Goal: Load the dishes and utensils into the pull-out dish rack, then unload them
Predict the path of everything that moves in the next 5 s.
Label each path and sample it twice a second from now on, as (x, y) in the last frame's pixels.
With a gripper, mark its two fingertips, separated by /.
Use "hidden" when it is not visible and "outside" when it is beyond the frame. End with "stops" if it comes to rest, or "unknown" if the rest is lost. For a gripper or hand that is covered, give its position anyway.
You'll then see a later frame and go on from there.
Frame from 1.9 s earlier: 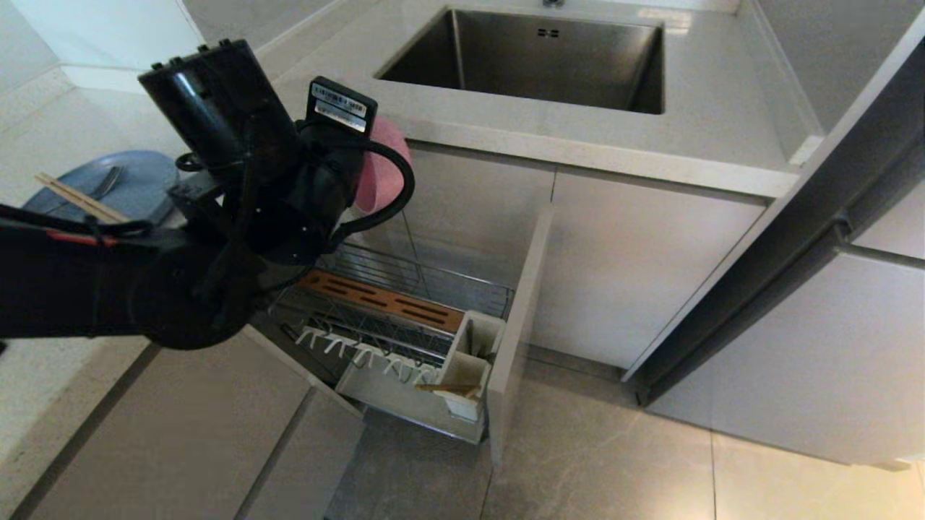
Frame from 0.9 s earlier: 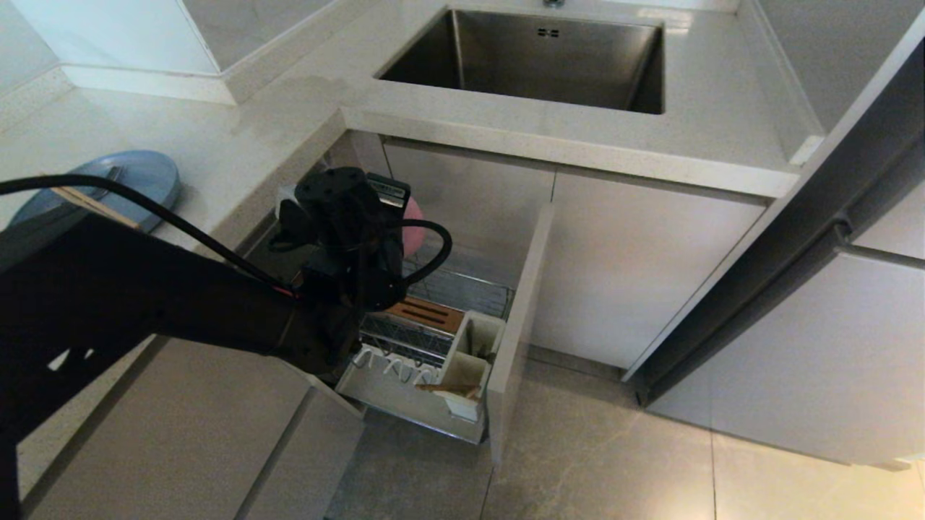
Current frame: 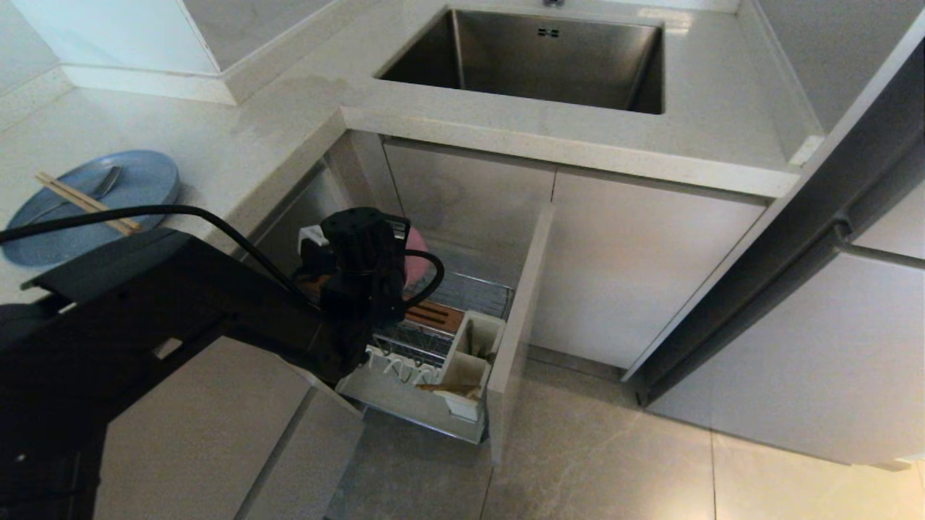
robot's left gripper: (389, 221)/(389, 220) (386, 230)/(386, 229) (388, 224)/(388, 223) (391, 230)/(391, 228) (391, 232)/(391, 231) (394, 235)/(394, 233) (395, 231)/(395, 230) (397, 226)/(397, 225) (404, 238)/(404, 237) (403, 238)/(403, 237) (402, 226)/(402, 225)

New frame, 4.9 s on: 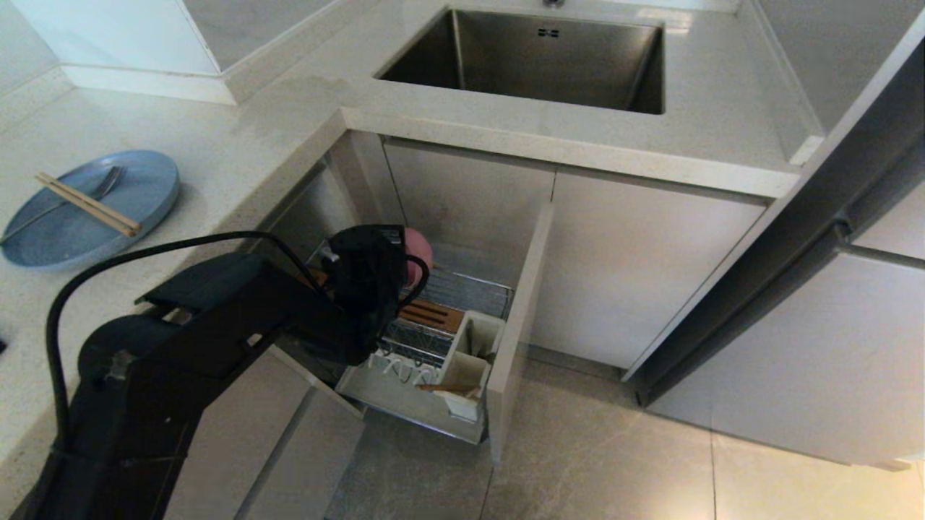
pink bowl: (405, 256) (413, 252) (412, 234) (411, 218) (416, 232) (417, 239) (417, 248) (417, 257) (416, 266) stops
robot's left gripper: (400, 227)/(400, 226) (408, 222)/(408, 221) (394, 189)/(393, 188) (398, 190)/(398, 189) (405, 202)/(405, 201) (406, 213)/(406, 212) (411, 223)/(411, 222) (411, 234)/(411, 233) (411, 238)/(411, 237) stops

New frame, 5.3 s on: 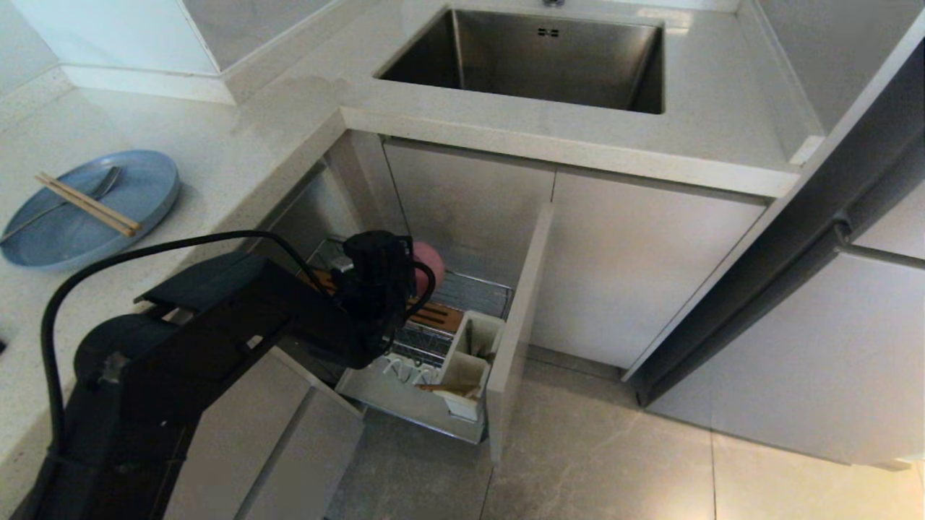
robot's left gripper: (408, 242)/(408, 241) (408, 254)/(406, 227) (405, 253)/(405, 208) (396, 236)/(397, 178) (376, 197)/(376, 167) (356, 134)/(356, 132) (319, 73)/(321, 71) (206, 35)/(208, 33) outside (3, 56)/(6, 55) outside

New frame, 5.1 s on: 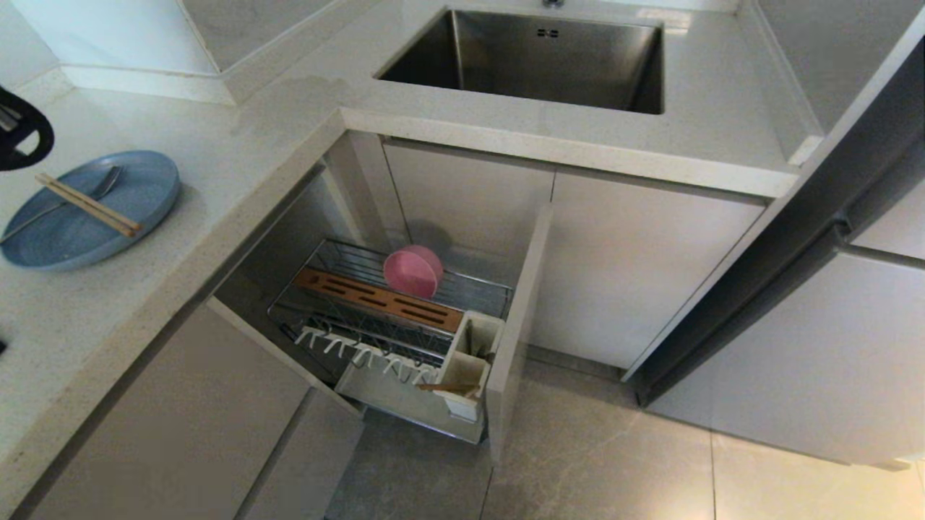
wooden chopstick: (85, 205) (85, 205) (85, 205) (85, 205) (85, 205) (85, 205) (85, 205) (87, 206) (87, 205) (77, 197) (67, 188)
wooden chopstick: (91, 201) (91, 201) (91, 201) (91, 201) (91, 201) (91, 201) (91, 201) (93, 202) (93, 201) (83, 193) (74, 185)
robot's left gripper: outside (48, 184)/(49, 183) (56, 186)/(57, 184) (44, 198)/(71, 168) (50, 213)/(97, 157) (61, 221)/(114, 159) (68, 227)/(122, 163) (74, 236)/(128, 174) (79, 236)/(127, 181) (103, 212)/(107, 208) (101, 212)/(105, 207)

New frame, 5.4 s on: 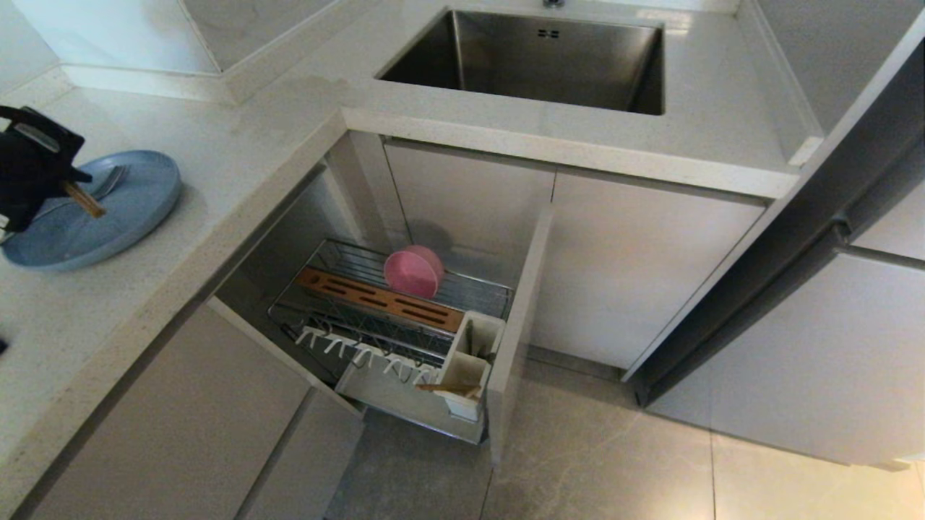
wooden chopstick: (59, 181) (20, 132) (67, 135) (121, 160) (159, 230) (223, 330) (280, 405) (325, 425) (366, 425) (383, 436) (402, 438)
wooden chopstick: (67, 179) (33, 132) (90, 139) (148, 164) (185, 233) (247, 333) (297, 410) (339, 430) (376, 429) (393, 443) (411, 441)
robot's left gripper: (65, 181)/(70, 176) (23, 128)/(29, 121) (106, 131)/(112, 124) (176, 153)/(181, 146) (220, 218)/(226, 213) (279, 313)/(285, 309) (330, 392)/(337, 390) (380, 405)/(386, 403) (399, 417)/(405, 416) (412, 440)/(417, 438) (423, 441)/(428, 439)

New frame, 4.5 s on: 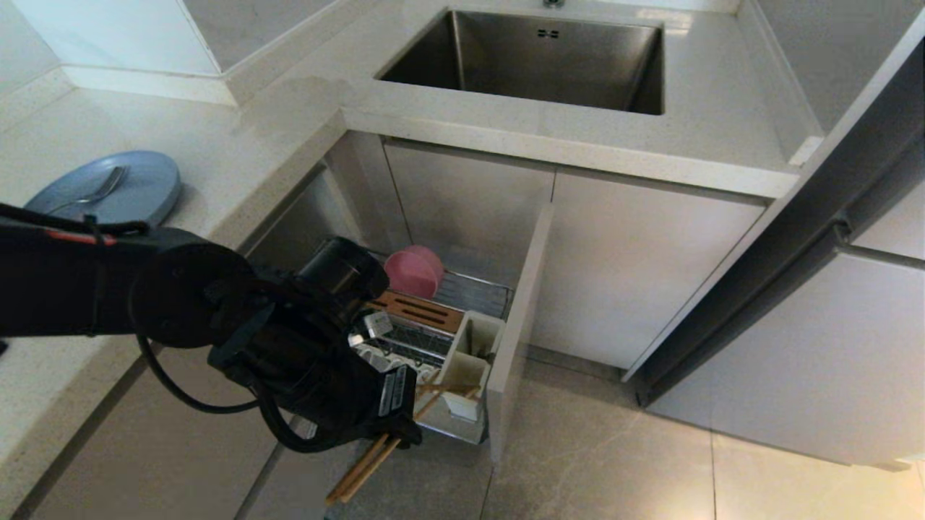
wooden chopstick: (382, 436) (401, 437) (411, 436) (418, 435) (426, 434) (428, 436) (417, 441) stops
wooden chopstick: (392, 443) (410, 441) (418, 438) (423, 436) (429, 432) (438, 424) (446, 414) (465, 394) (471, 387) (477, 380) (477, 380)
robot's left gripper: (410, 438)/(416, 436) (422, 441)/(428, 439) (436, 437)/(441, 435) (445, 436)/(450, 434) (448, 427)/(453, 425) (457, 418)/(461, 416) (454, 416)/(463, 413) (441, 414)/(479, 399) (428, 398)/(479, 379) (412, 370)/(457, 354) (396, 332)/(397, 332)

